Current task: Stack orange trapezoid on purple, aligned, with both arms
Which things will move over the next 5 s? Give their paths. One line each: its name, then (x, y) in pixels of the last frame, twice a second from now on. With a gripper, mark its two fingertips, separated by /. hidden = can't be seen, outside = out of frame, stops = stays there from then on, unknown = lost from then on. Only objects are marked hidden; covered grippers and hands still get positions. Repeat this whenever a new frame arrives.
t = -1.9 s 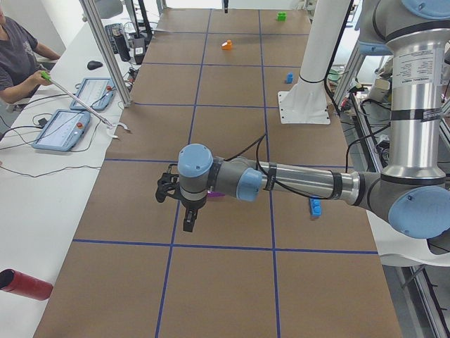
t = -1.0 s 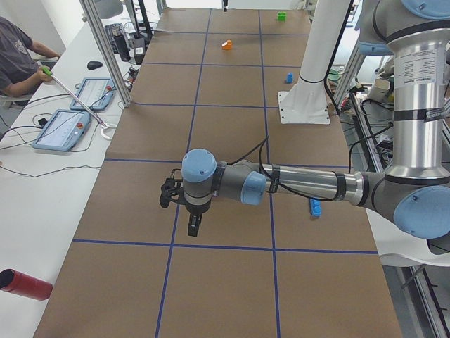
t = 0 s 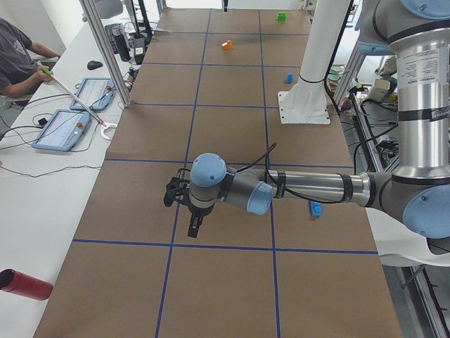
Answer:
purple trapezoid block: hidden hidden (214, 192) (214, 192) (214, 192) (213, 191) (212, 188) (209, 179) (206, 153) (208, 124) (213, 113)
robot's left gripper: (193, 232)/(201, 208) (194, 233)/(202, 209) (194, 215)/(200, 193) (204, 194)/(205, 175) (213, 194)/(213, 177) (219, 192)/(219, 176) (221, 189)/(221, 178) (220, 184)/(220, 178) (215, 158)/(215, 153) (220, 117)/(221, 113) (222, 101)/(223, 97)
robot's right gripper: (226, 12)/(226, 6) (226, 12)/(226, 6) (226, 12)/(226, 7) (227, 12)/(226, 7) (227, 13)/(226, 8) (227, 13)/(226, 8) (227, 13)/(226, 9) (227, 14)/(226, 9) (226, 14)/(225, 9) (224, 16)/(220, 11) (222, 20)/(219, 16)

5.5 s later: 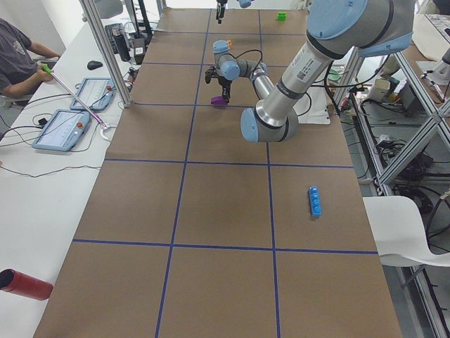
orange trapezoid block: (227, 45) (227, 45) (227, 45) (227, 45) (227, 45) (226, 45) (225, 45) (224, 46) (223, 62) (222, 77) hidden
robot's left gripper: (228, 102)/(229, 98) (228, 104)/(229, 100) (226, 105)/(227, 98) (219, 101)/(221, 90) (218, 100)/(219, 90) (218, 101)/(219, 90) (218, 101)/(219, 90) (213, 99)/(215, 88) (206, 111)/(208, 99) (200, 130)/(204, 118) (200, 134)/(205, 121)
robot's right gripper: (220, 24)/(218, 20) (219, 26)/(217, 22) (219, 31)/(218, 27) (223, 39)/(223, 34) (227, 45)/(227, 39) (227, 48)/(227, 43) (227, 48)/(227, 45) (222, 47)/(222, 45) (218, 61)/(219, 58) (223, 83)/(224, 80) (224, 92)/(224, 89)

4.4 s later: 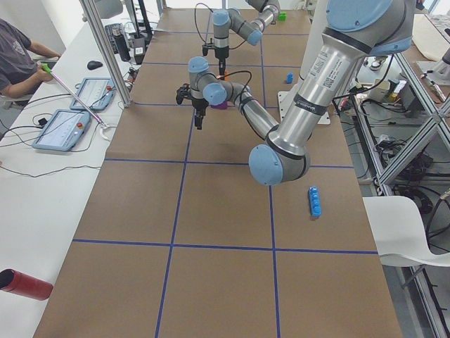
robot's right gripper: (223, 80)/(223, 78) (224, 92)/(224, 88) (221, 95)/(222, 91) (222, 97)/(223, 93) stops

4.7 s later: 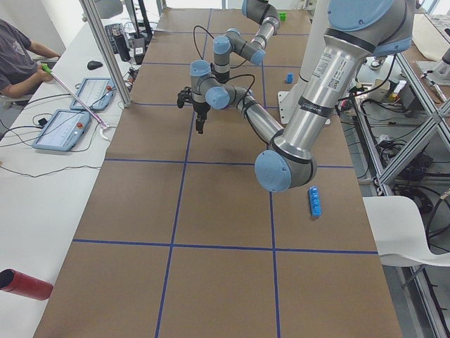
robot's left gripper: (201, 133)/(205, 120) (201, 132)/(205, 119) (202, 131)/(205, 118) (202, 130)/(205, 117) (200, 130)/(204, 117) (194, 151)/(201, 136) (189, 189)/(199, 172) (189, 218)/(199, 197) (190, 229)/(200, 207) (191, 231)/(198, 209) (192, 235)/(199, 212)
robot's right gripper: (223, 100)/(223, 96) (224, 101)/(224, 97) (224, 102)/(224, 98) (223, 102)/(223, 92) (214, 85)/(216, 77) (210, 58)/(210, 50) (212, 30)/(211, 23) (217, 15)/(216, 9) stops

